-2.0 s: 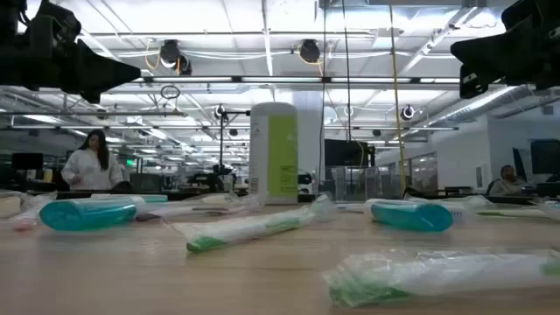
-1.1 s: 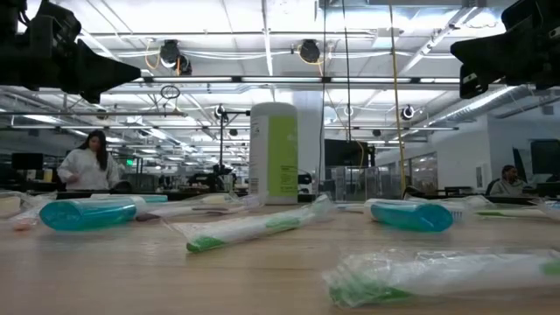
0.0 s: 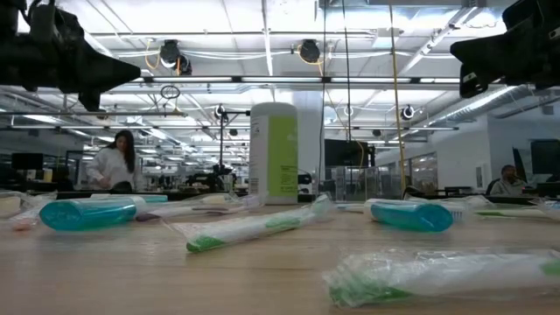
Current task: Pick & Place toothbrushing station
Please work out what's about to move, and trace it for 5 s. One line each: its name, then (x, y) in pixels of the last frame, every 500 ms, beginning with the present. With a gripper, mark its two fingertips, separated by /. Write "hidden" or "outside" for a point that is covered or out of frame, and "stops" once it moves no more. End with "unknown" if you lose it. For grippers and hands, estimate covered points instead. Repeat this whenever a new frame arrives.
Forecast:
wrapped orange toothbrush: (448, 203) (448, 203) (448, 203) (448, 203) (448, 203) (448, 203) (448, 203) (447, 203) (424, 186) (401, 152) (380, 114)
robot's right gripper: (453, 57)/(452, 58) (454, 32)/(454, 33) (430, 106)/(430, 107) (426, 130)/(433, 139) (408, 98)/(414, 105) (453, 173)/(466, 177) (467, 199)/(481, 204) (458, 205)/(463, 207) (428, 182)/(428, 182) (383, 101)/(383, 101) (383, 93)/(383, 93)

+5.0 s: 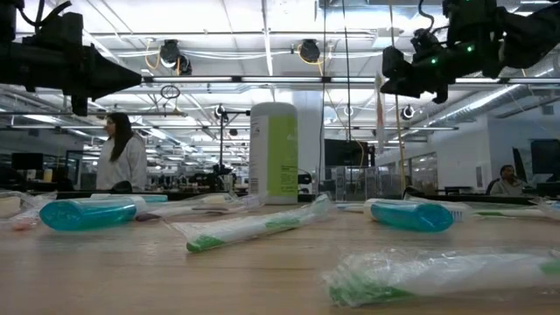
wrapped orange toothbrush: (380, 114) (385, 163) (385, 160) (385, 162) stops
wrapped pink toothbrush: (185, 207) (185, 207) (185, 207) (185, 207) (185, 207) (185, 207) (185, 207) (185, 207) (205, 180) (245, 123) (265, 90)
robot's left gripper: (142, 79)/(142, 77) (142, 81)/(142, 78) (142, 80)/(142, 77) (143, 73)/(142, 70) (151, 62)/(151, 58) (189, 73)/(189, 70) (208, 138)/(209, 134) (193, 209)/(194, 209) (223, 191)/(224, 190) (285, 73)/(285, 73) (287, 63)/(287, 63)
robot's right gripper: (383, 93)/(383, 93) (384, 144)/(384, 144) (383, 136)/(390, 137) (380, 121)/(387, 125) (373, 110)/(379, 115) (368, 118)/(374, 123) (367, 117)/(373, 122) (367, 117)/(373, 122) (367, 117)/(373, 122) (366, 115)/(372, 121) (322, 62)/(323, 73)

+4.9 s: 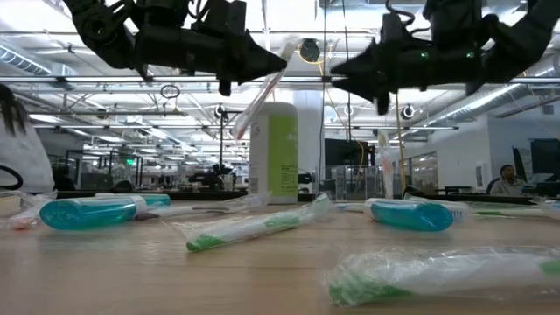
wrapped pink toothbrush: (264, 89) (267, 92) (280, 101) (296, 111) (312, 122) (328, 124) (330, 152) (328, 170) stops
robot's left gripper: (286, 64)/(286, 63) (288, 64)/(288, 63) (288, 62)/(288, 61) (287, 73)/(288, 69) (274, 102)/(281, 96) (274, 102)/(281, 98) (274, 103)/(280, 99) (274, 104)/(280, 100) (274, 104)/(280, 99) (269, 121)/(275, 115) (234, 171)/(240, 164)
robot's right gripper: (329, 69)/(330, 80) (289, 58)/(290, 69) (288, 57)/(288, 64) (287, 72)/(287, 73) (311, 86)/(311, 87) (331, 89)/(332, 89) (326, 125)/(327, 125) (324, 133)/(330, 133) (327, 114)/(334, 115) (338, 125)/(343, 131) (343, 134)/(347, 140)

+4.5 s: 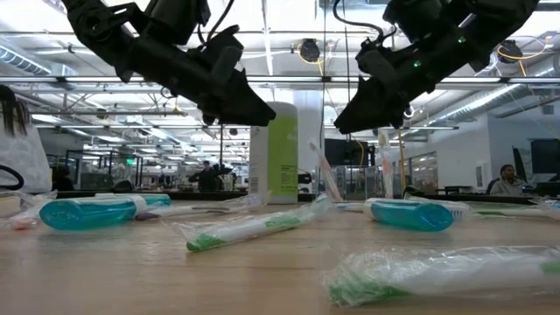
small blue mouthwash bottle: (132, 200) (132, 200) (132, 200) (132, 200) (132, 200) (132, 200) (136, 198) (161, 165) (199, 112) (213, 95) (232, 95)
robot's left gripper: (269, 121)/(275, 115) (234, 171)/(240, 164) (196, 191)/(197, 189) (133, 160)/(132, 157) (100, 208)/(97, 208) (114, 200)/(110, 202) (112, 201)/(110, 202) (138, 175)/(136, 174) (192, 96)/(190, 96) (194, 103)/(192, 103) (212, 101)/(210, 101)
robot's right gripper: (338, 125)/(343, 131) (343, 134)/(347, 140) stops

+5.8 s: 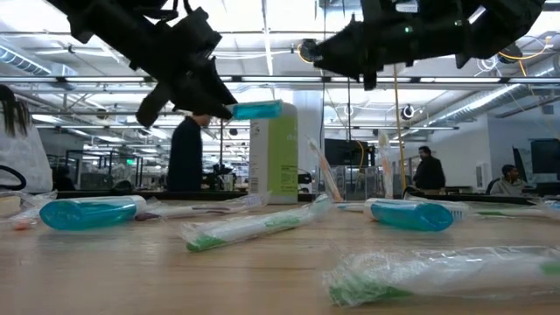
small blue mouthwash bottle: (252, 110) (262, 97) (278, 100) (291, 116) (307, 121) (311, 117) (314, 121) (317, 117) (331, 119) (353, 130) (359, 159)
robot's left gripper: (236, 107)/(232, 114) (246, 90)/(242, 99) (269, 82)/(264, 92) (280, 97)/(273, 107) (296, 101)/(289, 110) (298, 97)/(291, 106) (296, 99)/(290, 109) (292, 70)/(282, 90) (225, 53)/(226, 55) (222, 54)/(225, 56) (225, 59)/(228, 60)
robot's right gripper: (312, 49)/(315, 60) (313, 62)/(317, 73) (300, 94)/(303, 110) (296, 99)/(299, 114) (297, 102)/(299, 116) (299, 110)/(300, 119) (301, 117)/(302, 124) (304, 124)/(306, 131) (323, 90)/(327, 92) (341, 136)/(346, 136) (345, 163)/(353, 162)

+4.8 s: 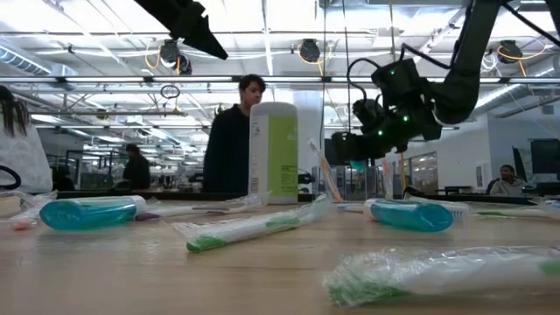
small blue mouthwash bottle: (359, 151) (360, 174) (361, 181) (361, 181) (360, 181) stops
wrapped purple toothbrush: (202, 209) (202, 209) (202, 209) (202, 209) (202, 209) (202, 209) (202, 209) (202, 209) (202, 209) (204, 209) (218, 194)
robot's left gripper: (224, 57)/(227, 58) (226, 60)/(229, 61) (226, 59)/(229, 61) (226, 59)/(229, 61) (227, 57)/(231, 59) (229, 56)/(232, 57) (228, 57)/(231, 58) (219, 73)/(220, 66) (224, 141)/(230, 133) (226, 212)/(236, 208) (256, 175)/(256, 175)
robot's right gripper: (345, 159)/(351, 158) (344, 163)/(354, 162) (343, 159)/(352, 157) (353, 148)/(361, 148) (363, 158)/(371, 158) (363, 163)/(369, 162) (353, 145)/(353, 145) (335, 134)/(338, 138) (334, 132)/(337, 136) (336, 134)/(338, 138) (329, 120)/(331, 126)

